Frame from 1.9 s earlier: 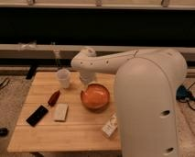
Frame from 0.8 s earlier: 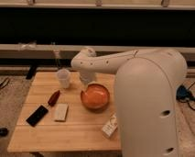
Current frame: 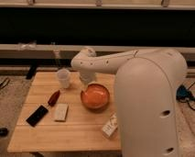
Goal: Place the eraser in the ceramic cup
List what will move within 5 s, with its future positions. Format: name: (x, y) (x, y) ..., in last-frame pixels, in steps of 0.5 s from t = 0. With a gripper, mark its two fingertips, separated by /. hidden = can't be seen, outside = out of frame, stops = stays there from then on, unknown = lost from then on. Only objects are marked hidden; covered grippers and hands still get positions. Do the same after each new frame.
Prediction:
robot's right gripper: (83, 91)/(95, 81) (83, 91)/(95, 81) (83, 91)/(95, 80) (83, 91)/(95, 80) (83, 91)/(95, 80) (83, 91)/(95, 80) (78, 93)/(89, 82) (68, 100)/(79, 87) (55, 111)/(63, 95) (43, 118)/(47, 100) (36, 119)/(36, 101)

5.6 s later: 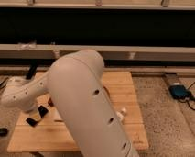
black rectangular eraser: (37, 116) (37, 116) (37, 116) (37, 116) (37, 116) (37, 116) (37, 116) (34, 107) (30, 98) (27, 89) (33, 81)
robot's right gripper: (38, 122)/(34, 105) (37, 125)/(31, 110) (36, 127)/(29, 113) (36, 127)/(28, 114) (36, 127)/(28, 114) (37, 127)/(29, 115) (35, 124)/(30, 117) (25, 118)/(24, 117) (14, 111)/(14, 110) (21, 92)/(21, 91) (24, 80)/(25, 79)

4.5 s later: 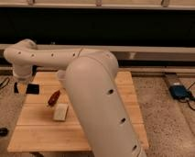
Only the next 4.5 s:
black rectangular eraser: (27, 89) (33, 81) (39, 74) (45, 67) (52, 66) (56, 66) (59, 67) (62, 71) (63, 75) (64, 77)
robot's right gripper: (21, 92)/(21, 91) (24, 80)/(25, 79) (32, 71)/(32, 70) (41, 66)/(41, 65) (47, 65)/(48, 64) (53, 64)/(53, 63) (55, 65)/(56, 64) (53, 70)/(60, 63) (53, 72)/(62, 64) (54, 72)/(63, 64)

